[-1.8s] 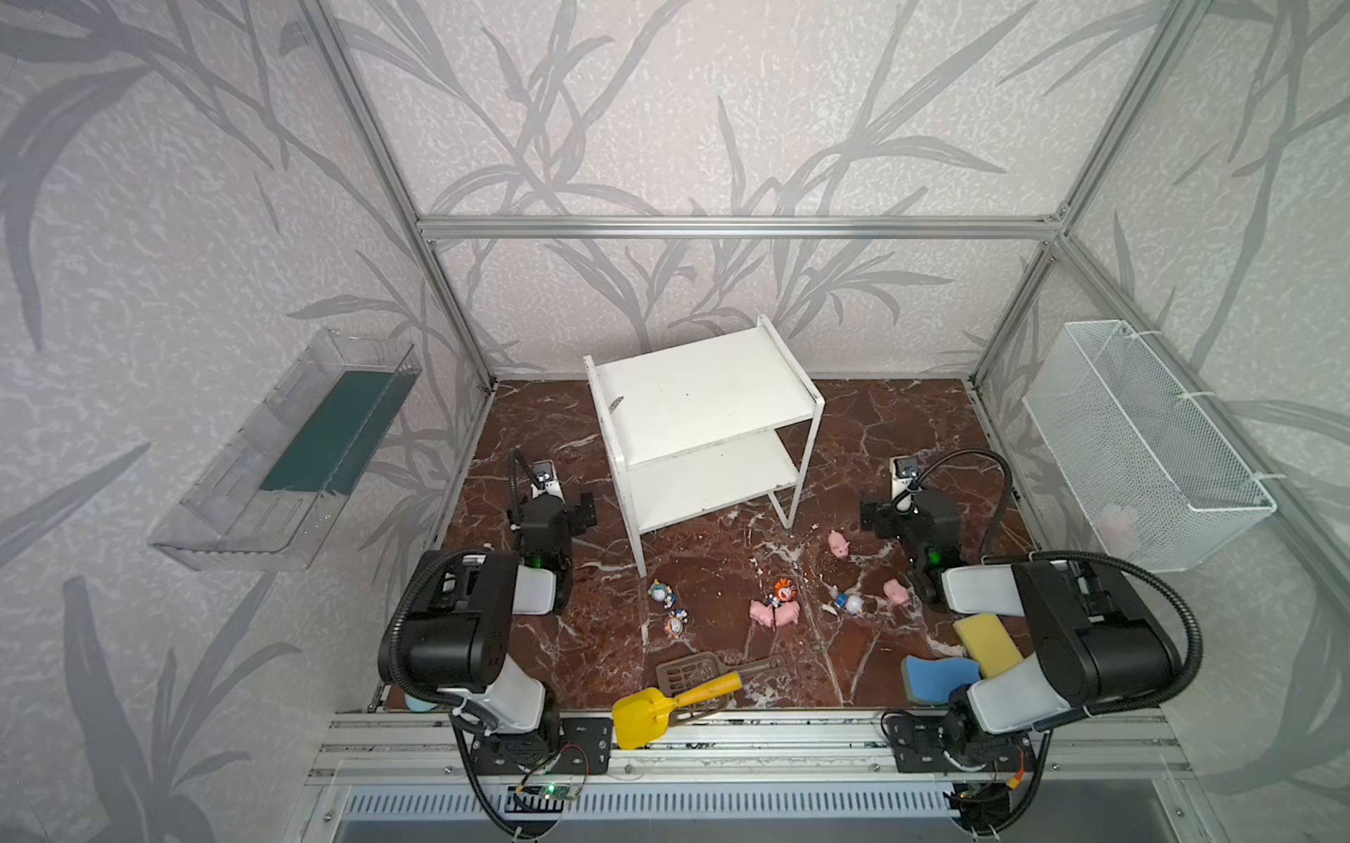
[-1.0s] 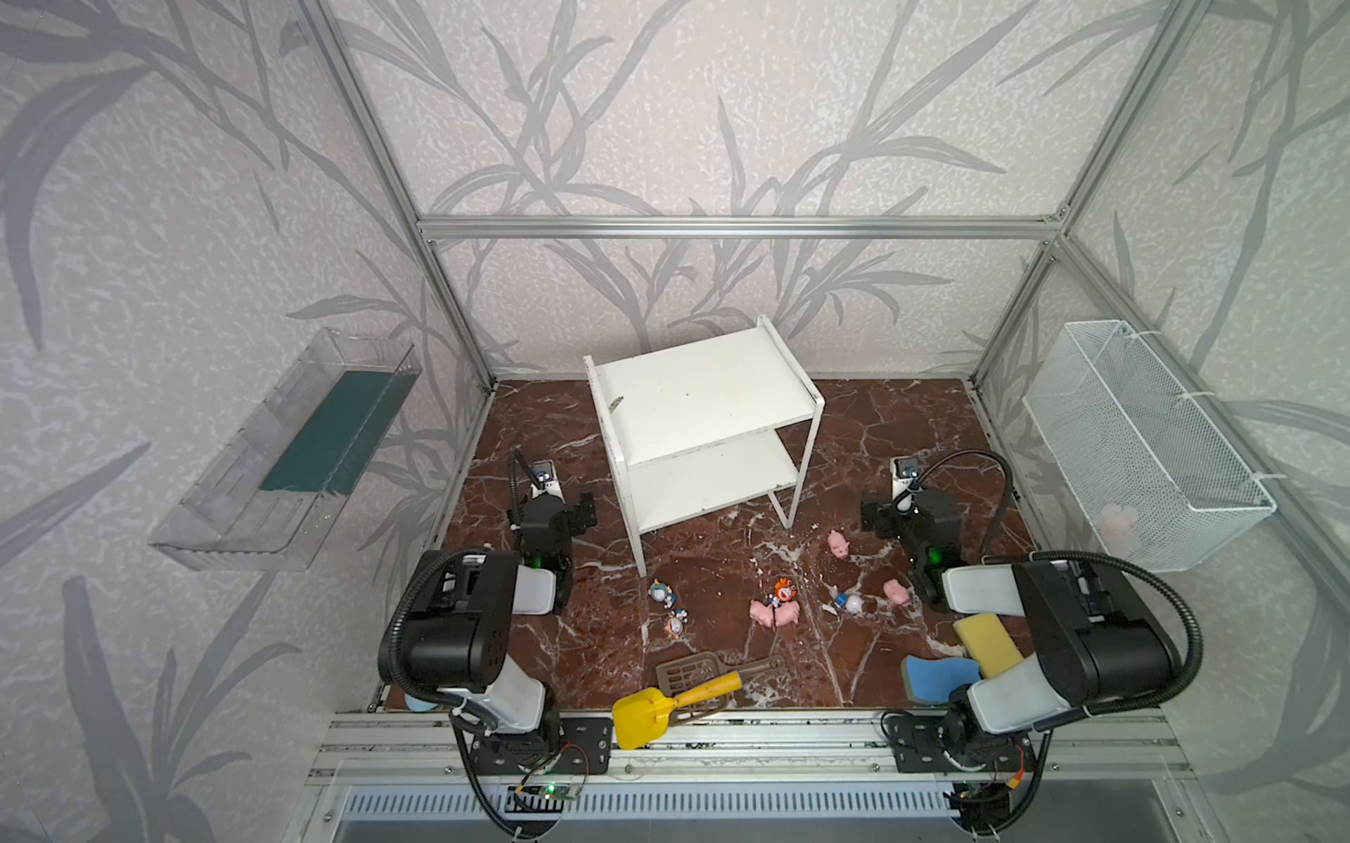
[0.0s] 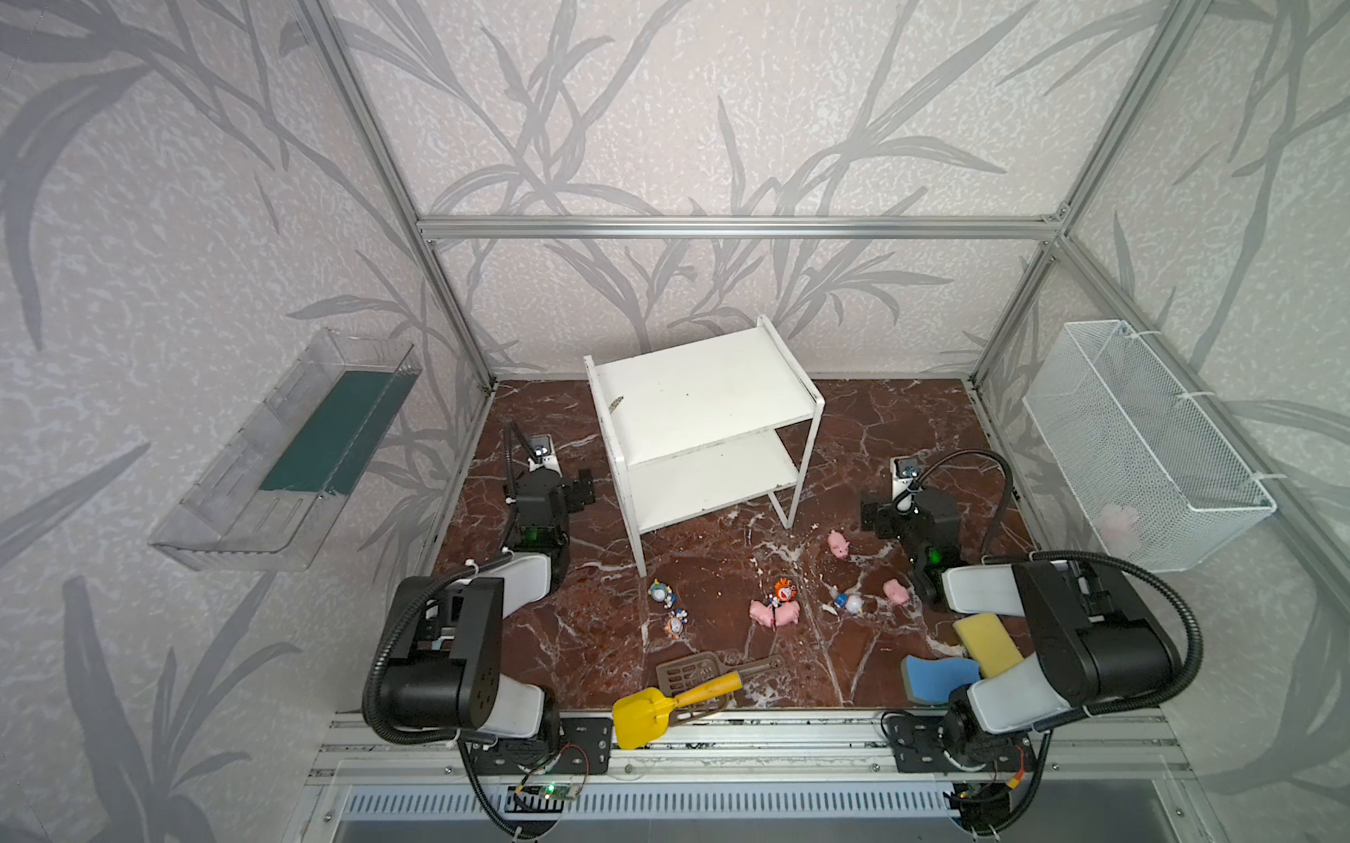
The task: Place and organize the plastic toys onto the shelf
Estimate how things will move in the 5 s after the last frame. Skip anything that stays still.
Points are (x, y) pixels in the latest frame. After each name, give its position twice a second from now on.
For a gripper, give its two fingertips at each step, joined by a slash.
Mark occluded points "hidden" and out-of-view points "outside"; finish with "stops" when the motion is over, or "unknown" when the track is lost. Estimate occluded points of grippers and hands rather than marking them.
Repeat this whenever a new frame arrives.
pink toy pig: (837, 544) (837, 544) (837, 544) (837, 544) (837, 544) hidden hidden hidden hidden hidden (847, 445)
robot's left gripper: (526, 467)/(578, 461) (503, 496)/(555, 471) (497, 558)/(552, 524) (521, 575)/(577, 547) (585, 554)/(635, 558) (641, 541)/(679, 570) (674, 535)/(709, 576) (696, 548)/(733, 598) (686, 529)/(729, 577) (684, 504)/(730, 550) (675, 478)/(723, 530)
robot's right gripper: (866, 490)/(915, 485) (866, 490)/(915, 485) (863, 490)/(912, 483) (855, 500)/(905, 499) (837, 552)/(881, 546) (828, 557)/(864, 553) (827, 549)/(853, 547) (831, 543)/(846, 542) (844, 526)/(856, 524) (869, 462)/(881, 457) (838, 448)/(848, 441)

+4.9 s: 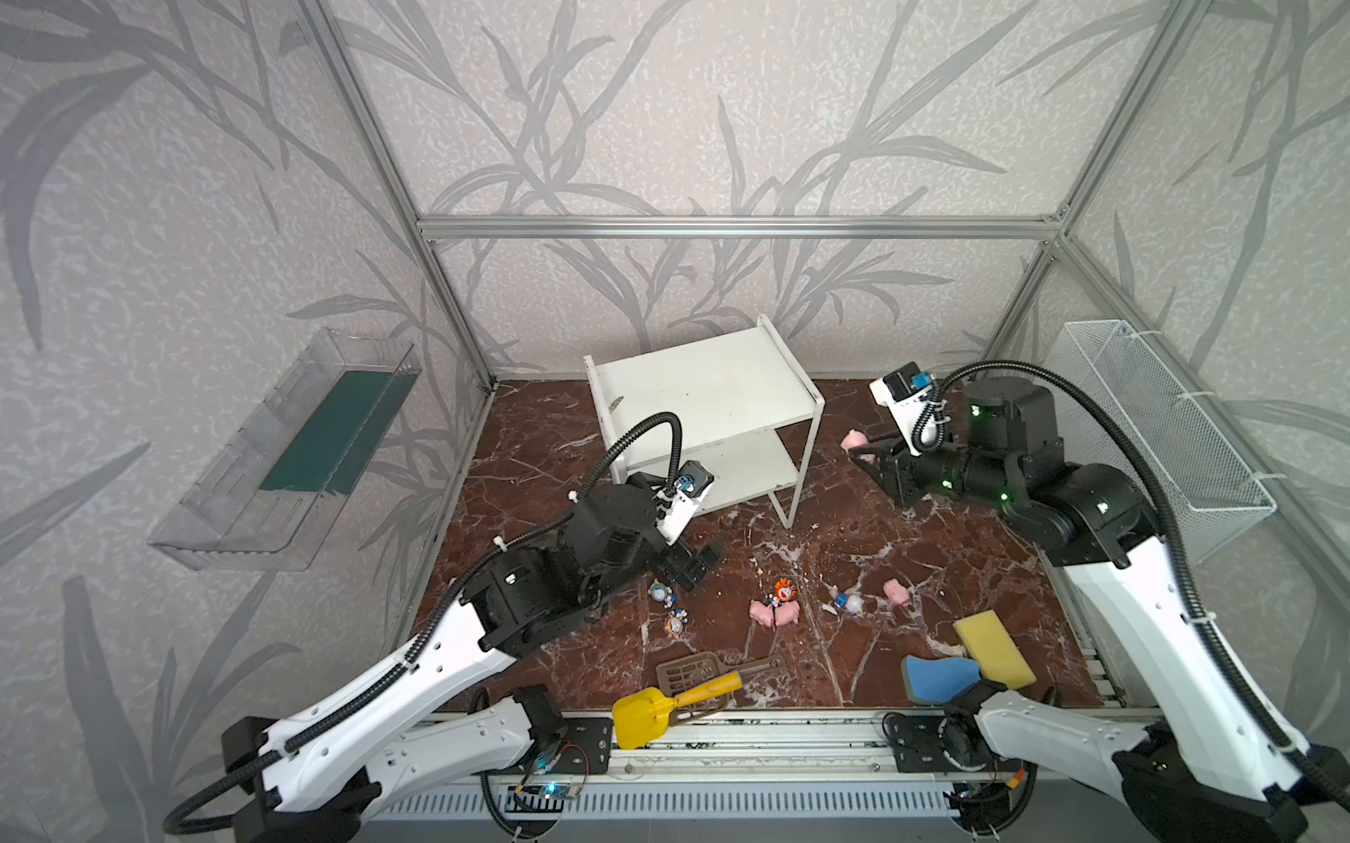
pink toy pig: (854, 443) (817, 456) (789, 473) (775, 481) (764, 470) stops
robot's left gripper: (678, 484)/(725, 534) (669, 464)/(717, 518) (667, 472)/(714, 526) (669, 481)/(714, 536) (670, 483)/(714, 537) (670, 483)/(714, 536) (666, 481)/(710, 533) (667, 480)/(711, 532) (668, 481)/(712, 534) (695, 505)/(729, 563) (721, 529)/(747, 586)
robot's right gripper: (847, 452)/(857, 446) (799, 430)/(808, 423) (782, 506)/(791, 499) (766, 480)/(775, 476) (760, 476)/(770, 474) (753, 467)/(765, 465) (749, 467)/(774, 464) (767, 471)/(802, 467) (803, 509)/(847, 507) (876, 578)/(923, 596) (880, 574)/(922, 594)

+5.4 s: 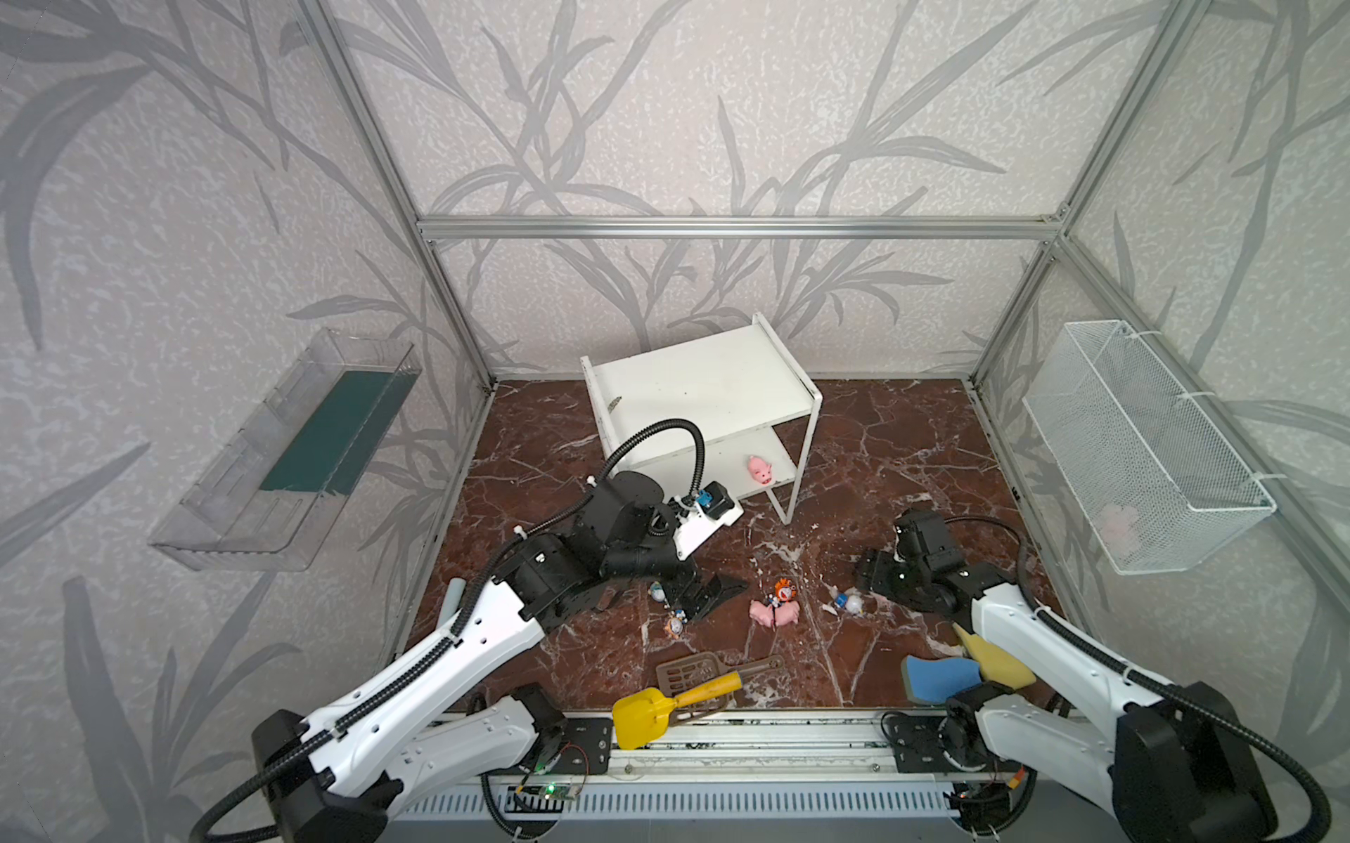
robot's right gripper: (855, 568)/(892, 583) (870, 578)/(888, 585) (873, 583)/(877, 585) (884, 577)/(884, 577) (895, 567)/(895, 567) (854, 567)/(866, 569) (857, 548)/(884, 555) (879, 562)/(910, 575) (883, 567)/(915, 583) (865, 569)/(897, 581) (864, 563)/(896, 575)

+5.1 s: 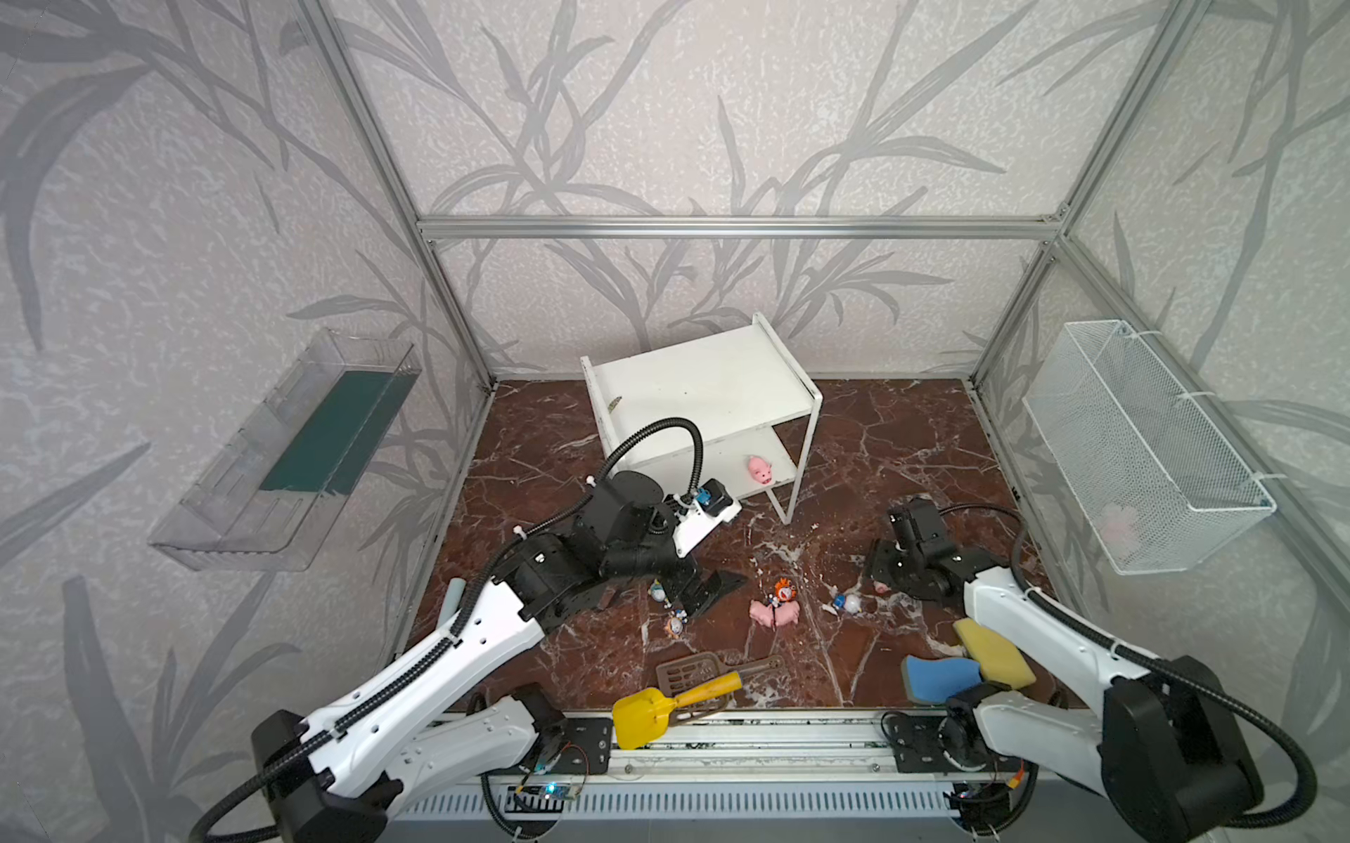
pink toy pig: (884, 584) (884, 580) hidden hidden hidden hidden hidden hidden hidden hidden (772, 514)
robot's left gripper: (717, 524)/(745, 579) (717, 524)/(745, 579) (717, 523)/(745, 579) (717, 523)/(745, 579) (717, 523)/(745, 579) (717, 523)/(745, 579) (717, 523)/(745, 579) (717, 523)/(745, 579) (717, 523)/(745, 579) (716, 523)/(744, 579) (692, 508)/(725, 566)
robot's right gripper: (868, 559)/(900, 571) (893, 566)/(926, 583) (880, 569)/(913, 585) (862, 571)/(894, 584) (859, 572)/(884, 581) (855, 571)/(878, 575) (857, 570)/(875, 572) (854, 573)/(873, 575) (847, 566)/(859, 567) (804, 541)/(815, 539) (764, 520)/(775, 516)

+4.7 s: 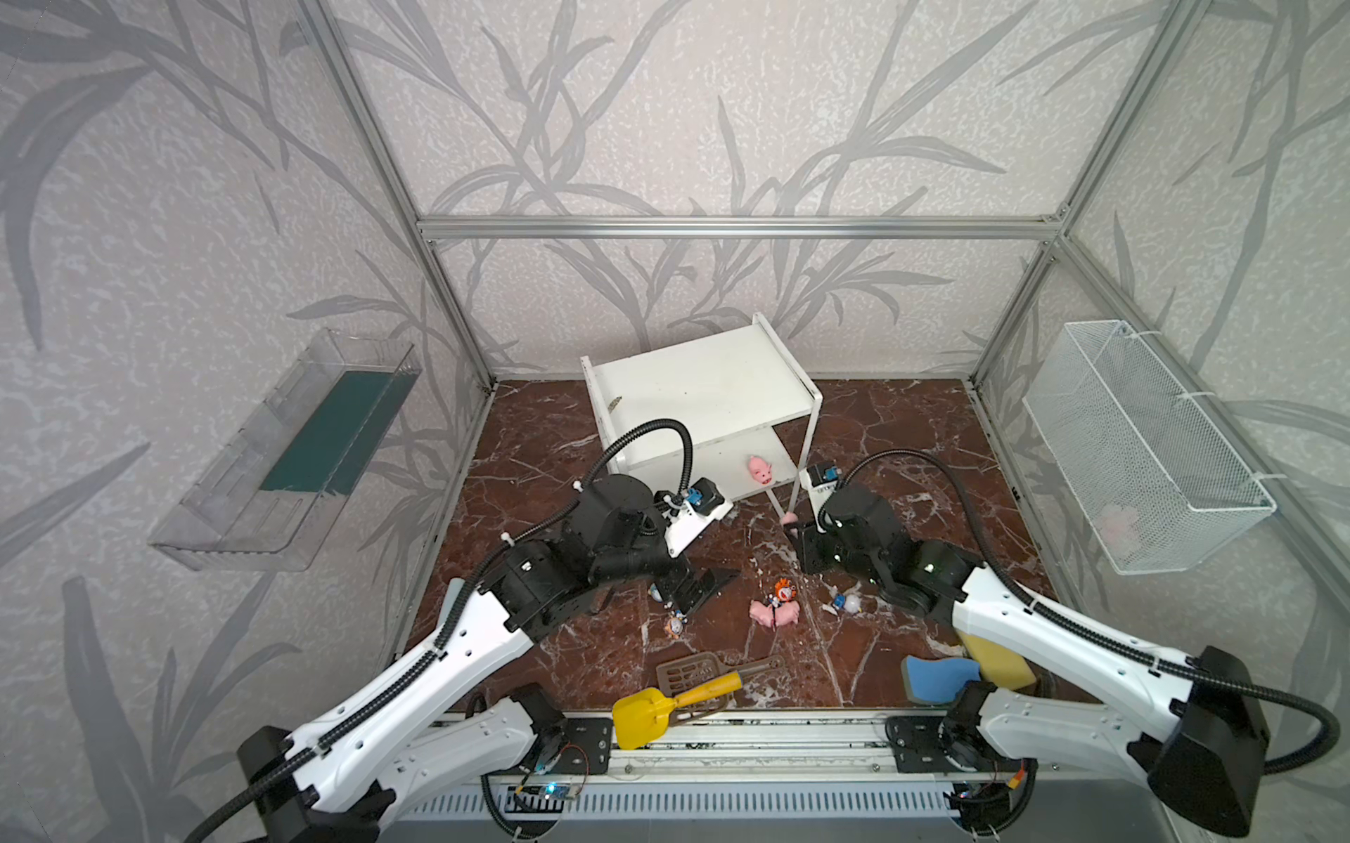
pink toy pig: (791, 521) (755, 508) (745, 492) (742, 487) (738, 483) stops
robot's left gripper: (708, 516)/(738, 573) (688, 507)/(723, 565) (687, 504)/(722, 563) (687, 504)/(722, 563) (686, 504)/(721, 563) (686, 505)/(721, 564) (686, 505)/(721, 564) (686, 505)/(721, 564) (686, 500)/(723, 554) (681, 497)/(719, 552) (676, 497)/(714, 553)
robot's right gripper: (784, 527)/(796, 524) (750, 512)/(761, 509) (737, 498)/(749, 495) (731, 495)/(743, 492) (731, 487)/(744, 485) (728, 482)/(743, 480) (725, 483)/(747, 481) (736, 482)/(763, 480) (760, 516)/(777, 511) (726, 519)/(736, 515) (708, 498)/(719, 495)

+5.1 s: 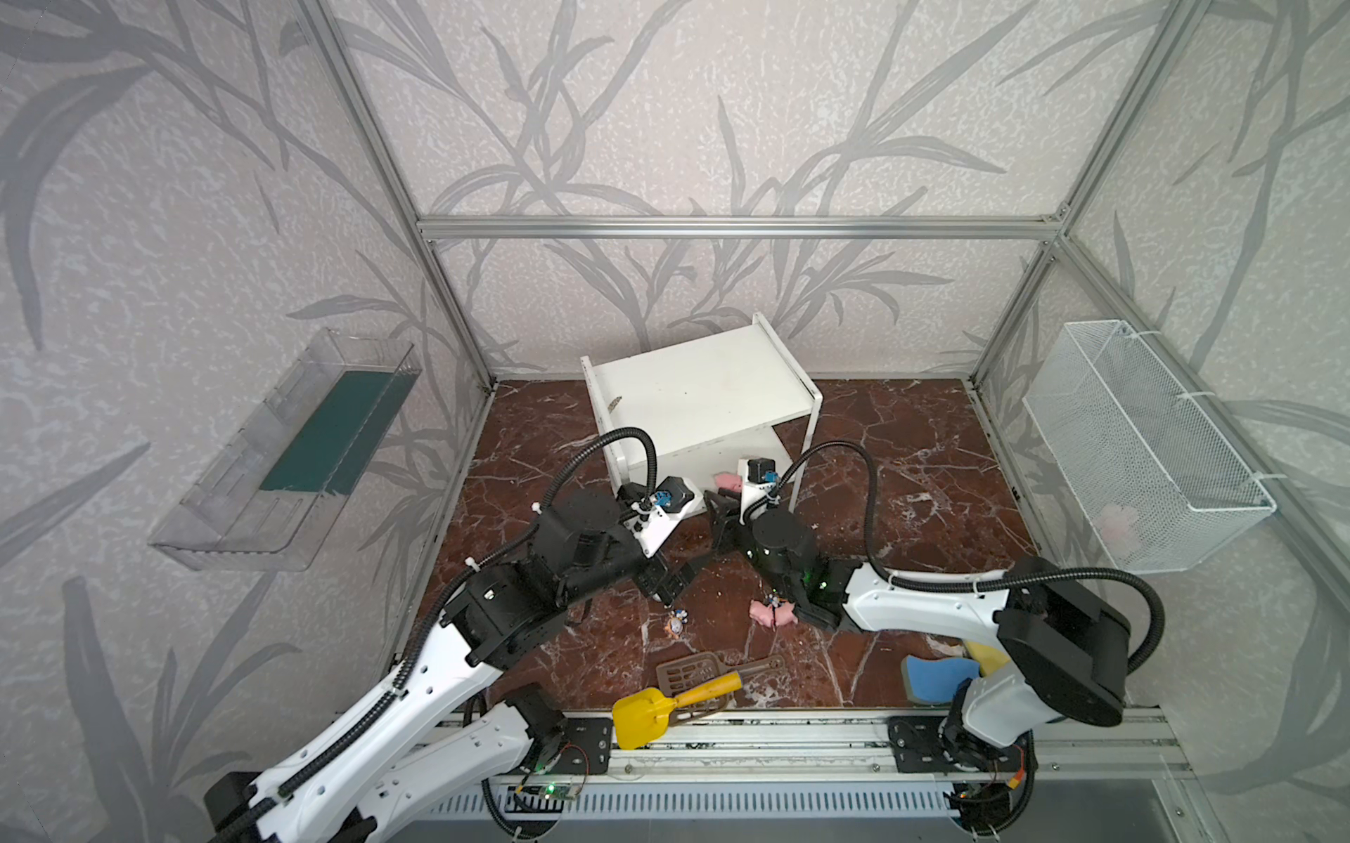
robot's right gripper: (706, 492)/(717, 490) (701, 488)/(713, 488) (706, 475)/(718, 477) (715, 483)/(728, 483) (802, 525)/(830, 521) (788, 597)/(819, 583) (790, 613)/(822, 600) (797, 617)/(830, 604) (808, 608)/(841, 596) (794, 606)/(828, 593) (792, 607)/(825, 592)

